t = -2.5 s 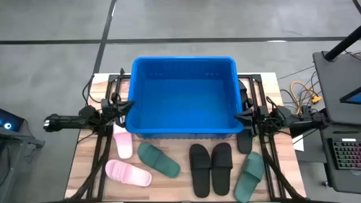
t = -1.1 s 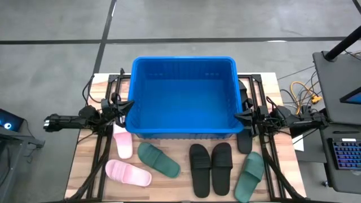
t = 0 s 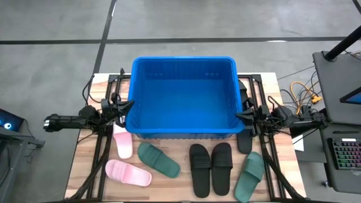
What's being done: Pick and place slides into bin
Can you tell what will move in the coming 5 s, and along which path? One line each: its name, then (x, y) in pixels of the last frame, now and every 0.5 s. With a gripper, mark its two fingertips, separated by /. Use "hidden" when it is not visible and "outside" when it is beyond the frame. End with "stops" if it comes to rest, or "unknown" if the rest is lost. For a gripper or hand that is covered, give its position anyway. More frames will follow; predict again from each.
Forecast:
robot's left gripper: (137, 103)/(137, 103) (131, 99)/(131, 99) (132, 94)/(132, 97) (131, 86)/(131, 89) stops
robot's right gripper: (235, 115)/(235, 115) (250, 101)/(250, 101) (249, 91)/(248, 88) (250, 86)/(254, 81) (255, 86)/(259, 82) (259, 83)/(262, 84) (255, 79)/(258, 82) (251, 79)/(254, 83) (244, 77)/(246, 82) (243, 84)/(245, 89) (240, 86)/(242, 91)

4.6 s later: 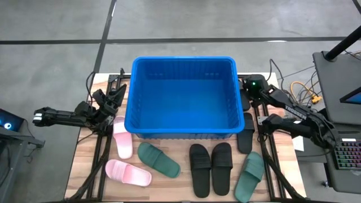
black slide sandal: (241, 95) (241, 95) (242, 95) (243, 95) (245, 92) (248, 84) (252, 76) (253, 71) (246, 65) (237, 62) (224, 63)
robot's left gripper: (131, 87)/(131, 90) (131, 87)/(130, 90) (131, 87)/(130, 90) (131, 87)/(130, 90) (131, 87)/(130, 90) (131, 87)/(130, 90) (131, 87)/(131, 90) (131, 88)/(131, 91) (139, 87)/(139, 91) (165, 91)/(166, 98) (178, 83)/(180, 91)
robot's right gripper: (242, 86)/(244, 91) (241, 87)/(243, 92) (238, 85)/(239, 90) (240, 84)/(240, 87) (240, 84)/(240, 84) (245, 76)/(245, 76) (250, 65)/(250, 65) (252, 60)/(252, 60) (243, 56)/(243, 56) (231, 58)/(231, 58) (218, 62)/(218, 62)

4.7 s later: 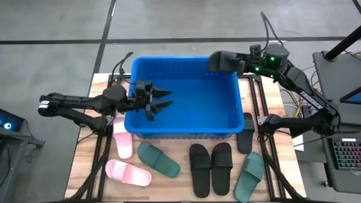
black slide sandal: (234, 62) (218, 64) (206, 65) (204, 64) (203, 64) (201, 65) (200, 66) (201, 65) (201, 66) (199, 67) (192, 71)
robot's left gripper: (171, 90)/(172, 98) (185, 84)/(186, 92) (194, 88)/(197, 96) (190, 81)/(195, 90) (187, 75)/(193, 83) (189, 74)/(194, 82) (188, 72)/(193, 78) (192, 74)/(192, 75) (191, 74)/(191, 74) (189, 75)/(189, 75) (181, 77)/(181, 77)
robot's right gripper: (226, 60)/(226, 60) (210, 62)/(210, 62) (197, 66)/(197, 66) (198, 63)/(198, 63) (195, 66)/(195, 66) (193, 69)/(193, 69) (192, 71)/(192, 71) (192, 73)/(192, 73) (192, 70)/(192, 70) (194, 68)/(196, 65) (200, 63)/(203, 60)

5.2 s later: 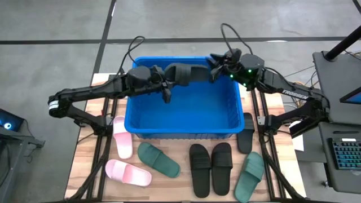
black slide sandal: (188, 74) (167, 77) (165, 85) (163, 83) (161, 83) (160, 86) (157, 91) stops
robot's left gripper: (177, 81)/(177, 81) (167, 81)/(167, 81) (166, 86)/(166, 86) (163, 81)/(163, 81) (158, 82)/(163, 82) (153, 84)/(160, 86) (154, 83)/(161, 84) (162, 91)/(166, 95) (160, 104)/(160, 104) (158, 105)/(158, 105) (155, 106)/(155, 106)
robot's right gripper: (207, 57)/(210, 54) (212, 56)/(216, 53) (212, 57)/(216, 55) (213, 58)/(216, 56) stops

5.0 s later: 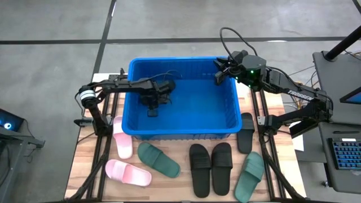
robot's left gripper: (155, 106)/(155, 106) (152, 102)/(152, 102) (148, 94)/(148, 94) (154, 100)/(154, 100) (148, 97)/(148, 97) (148, 89)/(148, 89) (146, 85)/(146, 85) (155, 86)/(155, 86) (164, 75)/(164, 75) (164, 74)/(165, 80) (162, 73)/(163, 80)
robot's right gripper: (214, 60)/(216, 59) (214, 60)/(216, 59) (214, 60)/(216, 59) (214, 61)/(216, 59) (214, 62)/(216, 61) (214, 62)/(216, 61) (214, 62)/(216, 61) (214, 62)/(216, 61) (216, 62)/(218, 60) (235, 73)/(238, 70) (248, 97)/(250, 92)

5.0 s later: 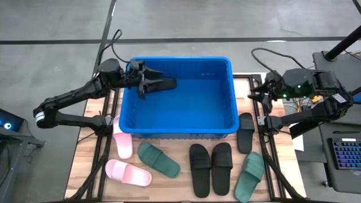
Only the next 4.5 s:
robot's left gripper: (162, 73)/(163, 80) (156, 69)/(156, 77) (153, 67)/(155, 73) (153, 64)/(155, 70) (154, 64)/(156, 70) (154, 64)/(157, 70) stops
robot's right gripper: (248, 97)/(250, 92) (255, 111)/(256, 107) (254, 123)/(254, 118) (260, 134)/(259, 126) (254, 130)/(254, 123) (242, 116)/(243, 110) (235, 98)/(235, 94) (242, 100)/(244, 97) (251, 104)/(256, 103) (249, 107)/(254, 106)

